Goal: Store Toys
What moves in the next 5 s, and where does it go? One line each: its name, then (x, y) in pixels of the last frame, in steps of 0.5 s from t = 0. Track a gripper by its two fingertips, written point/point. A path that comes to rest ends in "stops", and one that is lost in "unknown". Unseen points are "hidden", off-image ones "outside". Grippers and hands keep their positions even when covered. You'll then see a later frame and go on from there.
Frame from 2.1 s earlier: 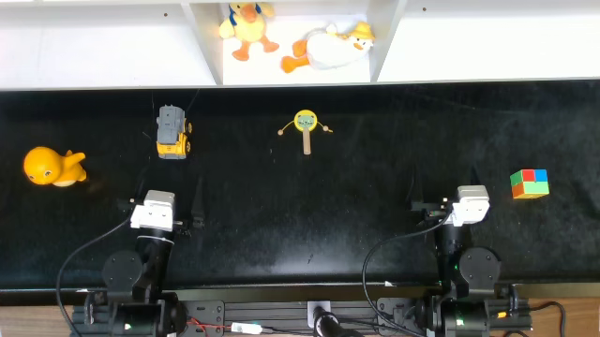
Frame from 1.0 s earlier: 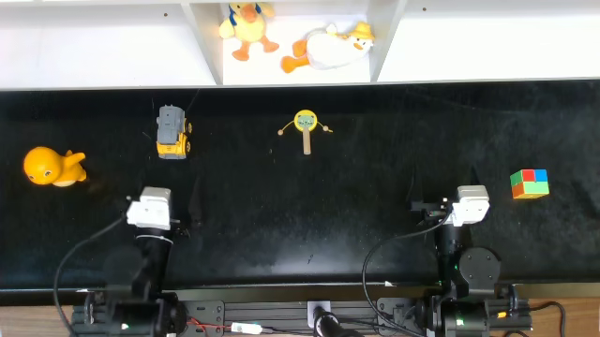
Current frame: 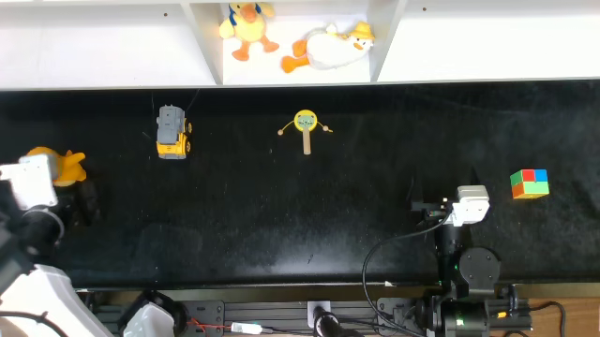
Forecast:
yellow dinosaur toy: (55, 167) (55, 166) (55, 166) (56, 165) (57, 160) (58, 129) (50, 82) (55, 66) (57, 60) (58, 56) (60, 51)
robot's left gripper: (49, 189)/(100, 180) (14, 192)/(69, 188) (22, 179)/(72, 178) (27, 167)/(67, 165) (47, 165)/(50, 164) (51, 126)/(54, 125) (32, 83)/(36, 82) (47, 66)/(51, 65) (46, 61)/(50, 60) (49, 58)/(52, 57) (51, 53)/(58, 52)

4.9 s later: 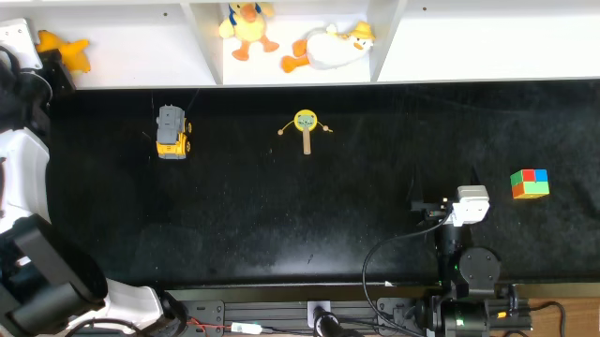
grey and yellow toy truck: (172, 133) (172, 133) (172, 133) (172, 133) (172, 133) (172, 133) (173, 133) (175, 134) (171, 134) (169, 102) (170, 60)
robot's left gripper: (52, 53)/(57, 52) (42, 54)/(70, 49) (29, 53)/(78, 44) (43, 85)/(89, 73) (98, 151)/(143, 142) (150, 144)/(194, 148) (157, 137)/(193, 141) (163, 136)/(184, 138) (153, 148)/(174, 151) (152, 106)/(174, 110) (154, 61)/(175, 65)

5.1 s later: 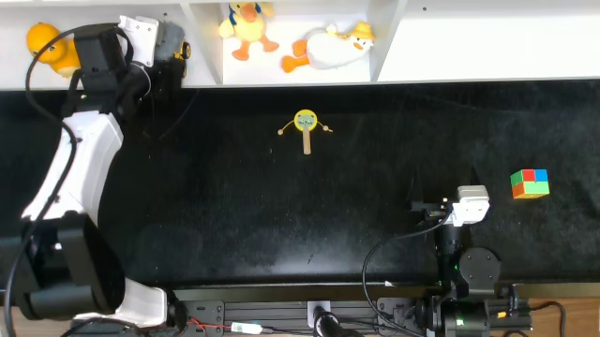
robot's left gripper: (148, 55)/(182, 62) (118, 95)/(167, 100) (137, 166)/(189, 172) (151, 170)/(202, 178) stops
robot's right gripper: (417, 167)/(470, 165) (417, 167)/(470, 165) (417, 167)/(470, 165) (417, 167)/(470, 165) (417, 167)/(470, 165) (414, 170)/(464, 168) (350, 161)/(398, 145) (297, 166)/(340, 153) (289, 148)/(331, 145) (308, 145)/(312, 144) (348, 173)/(351, 173)

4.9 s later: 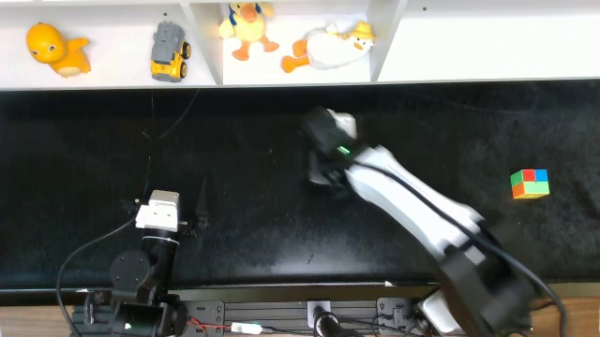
yellow rattle drum: hidden (425, 139) (428, 68) hidden hidden hidden (415, 44) stops
multicoloured puzzle cube: (530, 183) (530, 183) (530, 183) (530, 183) (530, 183) (530, 183) (530, 183) (529, 183) (528, 180) (527, 178) (522, 167)
robot's right gripper: (326, 164)/(330, 163) (427, 176)/(431, 177) (423, 88)/(427, 88) (411, 58)/(420, 57) (397, 102)/(442, 94) (420, 180)/(476, 173) (448, 188)/(504, 186) (523, 208)/(575, 218) (522, 194)/(570, 197) (497, 175)/(544, 174) (501, 170)/(540, 179)

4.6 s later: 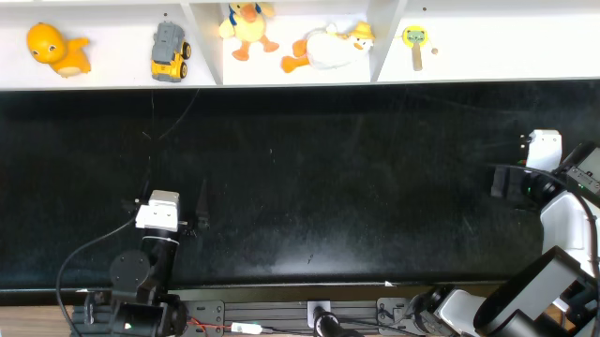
multicoloured puzzle cube: (527, 178) (520, 165) (514, 151) (525, 100) hidden hidden (529, 58) stops
robot's right gripper: (496, 174)/(543, 174) (504, 171)/(539, 180) (504, 167)/(528, 171) (519, 92)/(547, 94) (518, 64)/(544, 65) (500, 59)/(551, 60) (482, 122)/(534, 126) (426, 168)/(478, 166) stops

